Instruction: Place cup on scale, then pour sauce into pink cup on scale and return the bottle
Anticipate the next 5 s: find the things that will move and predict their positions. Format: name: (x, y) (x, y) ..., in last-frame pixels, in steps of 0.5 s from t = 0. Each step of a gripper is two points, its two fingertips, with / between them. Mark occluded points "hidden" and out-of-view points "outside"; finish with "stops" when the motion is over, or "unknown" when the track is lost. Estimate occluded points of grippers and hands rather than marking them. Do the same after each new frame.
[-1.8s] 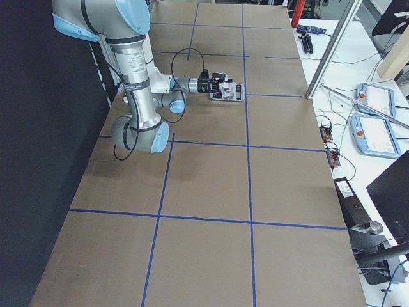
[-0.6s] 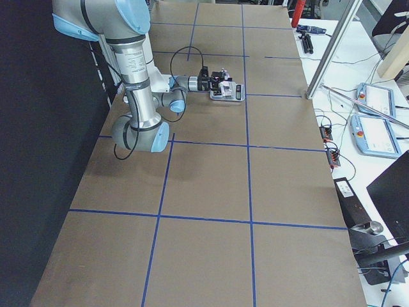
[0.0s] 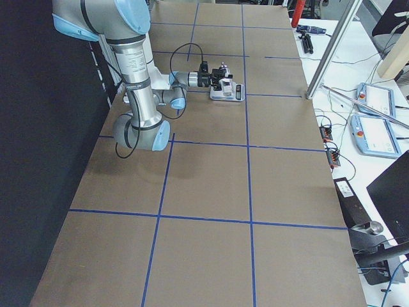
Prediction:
clear glass sauce bottle with metal spout: (226, 81) (226, 77) (227, 74) (227, 72) (231, 73) (234, 74) (238, 74) (245, 77) (250, 82) (251, 89) (249, 94)
robot's right gripper: (233, 85)/(233, 77) (233, 81)/(234, 75) (233, 76)/(234, 72) (233, 75)/(234, 73) (233, 75)/(234, 74) (236, 75)/(237, 73) (245, 78)/(246, 75) (252, 80)/(255, 76) (255, 85)/(259, 81) (255, 92)/(261, 90) (253, 95)/(260, 95)

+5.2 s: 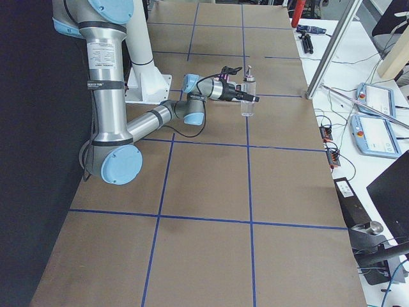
clear glass sauce bottle with metal spout: (248, 96) (246, 105) (243, 114) (241, 123) (237, 125) (233, 125) (231, 126) (230, 128) stops
robot's right gripper: (252, 97)/(258, 99) (248, 103)/(253, 110) (248, 113)/(251, 123) (248, 121)/(249, 132) (241, 124)/(242, 134) (237, 124)/(238, 133) (237, 125)/(238, 134) (236, 128)/(237, 137) stops

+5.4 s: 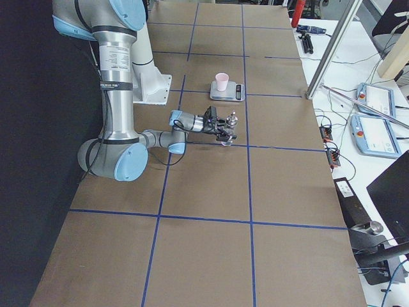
robot's right gripper: (235, 129)/(236, 137) (235, 128)/(236, 137) (234, 126)/(235, 138) (233, 126)/(235, 139) (232, 127)/(234, 140) (230, 127)/(232, 139) (227, 128)/(229, 141) (222, 126)/(224, 138) (213, 124)/(215, 137) (208, 115)/(211, 129) (208, 98)/(211, 112)

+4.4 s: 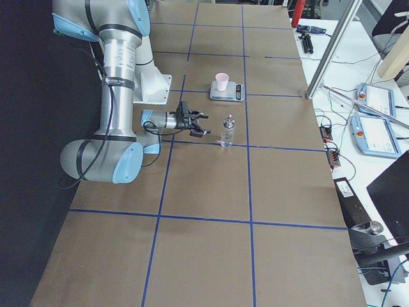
robot's right gripper: (209, 118)/(211, 132) (208, 103)/(211, 117) (210, 90)/(212, 103) (217, 86)/(220, 98) (231, 86)/(235, 98) (246, 100)/(252, 113) (249, 128)/(253, 146) (236, 152)/(238, 171) (226, 174)/(230, 194) (223, 186)/(225, 207) (219, 193)/(218, 216)

